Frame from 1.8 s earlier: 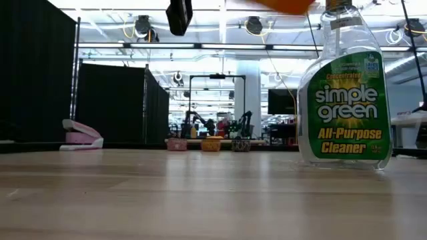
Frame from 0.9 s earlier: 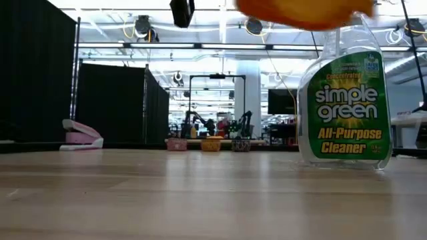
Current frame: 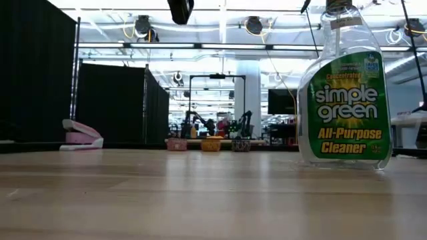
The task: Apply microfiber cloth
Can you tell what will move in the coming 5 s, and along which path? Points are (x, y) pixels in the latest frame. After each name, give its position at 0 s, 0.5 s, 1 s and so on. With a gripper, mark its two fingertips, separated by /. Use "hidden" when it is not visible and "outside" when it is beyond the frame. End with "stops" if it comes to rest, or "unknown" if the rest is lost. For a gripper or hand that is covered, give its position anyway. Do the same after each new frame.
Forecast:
pink smartphone: hidden hidden (213, 25) (184, 75) (151, 120) (138, 138) (132, 153) (133, 161) (134, 161) (135, 161) (140, 162)
orange microfiber cloth: hidden hidden hidden (384, 13) (374, 15) (367, 17) (366, 17) (332, 25) (229, 66) (149, 122) (143, 141)
left gripper: outside outside (206, 36)/(204, 28) (173, 91)/(175, 83) (144, 139)/(151, 129) (138, 150)/(146, 140) (136, 156)/(143, 147) (110, 138)/(122, 129) (99, 98)/(106, 94) (91, 151)/(111, 146) (124, 162)/(139, 159)
right gripper: outside outside outside outside outside outside outside outside (207, 54)/(214, 55) (139, 115)/(145, 116) (138, 138)/(144, 138)

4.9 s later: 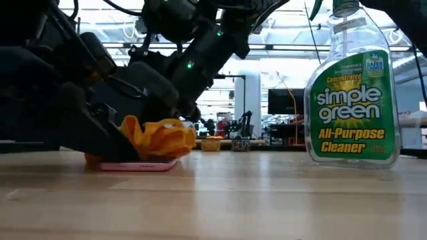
pink smartphone: (140, 162) (141, 162) (143, 163) (146, 162) (148, 163) (145, 164) (142, 162) (136, 163) (128, 164) (117, 164) (105, 163)
orange microfiber cloth: (143, 141) (144, 140) (146, 139) (147, 140) (155, 143) (149, 136) (161, 142) (223, 144) (272, 146) stops
left gripper: (124, 162)/(139, 159) (122, 162)/(138, 159) (121, 163)/(138, 159) (124, 163)/(139, 158) (126, 163)/(139, 158) (116, 163)/(132, 158) (115, 160)/(132, 156) (81, 149)/(95, 145) (59, 138)/(71, 135) (87, 127)/(96, 124) (116, 116)/(121, 113)
right gripper: (139, 139)/(145, 139) (137, 138)/(143, 138) (135, 137)/(141, 137) (135, 138)/(141, 138) (144, 142)/(150, 142) (144, 133)/(150, 133) (145, 141)/(151, 140) (193, 132)/(199, 129) (231, 122)/(236, 119) (226, 112)/(231, 109) (221, 101)/(225, 99)

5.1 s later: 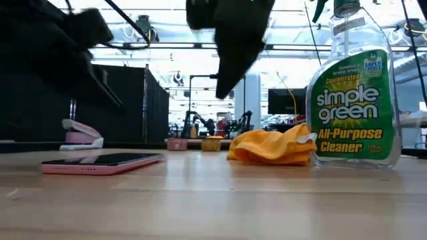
pink smartphone: (103, 163) (103, 163) (107, 163) (107, 163) (109, 163) hidden (131, 165) (131, 165) (127, 165) (118, 165) (109, 165)
orange microfiber cloth: (272, 146) (274, 146) (167, 125) (85, 136) (85, 142) (136, 146) (217, 123) (234, 140) (238, 147) stops
left gripper: (121, 114)/(125, 111) (133, 155)/(139, 151) (133, 155)/(140, 151) (133, 155)/(140, 151) (134, 155)/(141, 151) (137, 154)/(144, 150) (141, 154)/(147, 149) (118, 126)/(127, 123) (83, 136)/(98, 133) (89, 149)/(105, 145) (96, 162)/(112, 158)
right gripper: (220, 99)/(224, 97) (268, 149)/(273, 148) (167, 117)/(174, 118) (86, 133)/(93, 130) (96, 138)/(103, 134) (147, 146)/(155, 144) (219, 112)/(224, 111) (228, 111)/(230, 105) (208, 99)/(205, 87) (181, 135)/(177, 127) (153, 171)/(149, 167)

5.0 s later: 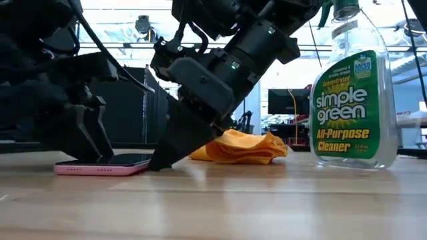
left gripper: (96, 162)/(112, 158) (94, 86)/(106, 84) (102, 45)/(107, 42) (100, 50)/(106, 47) (101, 51)/(106, 47) (104, 46)/(109, 42) (104, 40)/(109, 35) (98, 31)/(101, 27) (100, 44)/(104, 40) (106, 57)/(110, 54) (107, 61)/(111, 57)
right gripper: (153, 171)/(149, 167) (189, 50)/(184, 37) outside (322, 37)/(318, 29) (320, 38)/(316, 31) (323, 55)/(319, 49) (328, 69)/(324, 64) (336, 67)/(333, 63) stops

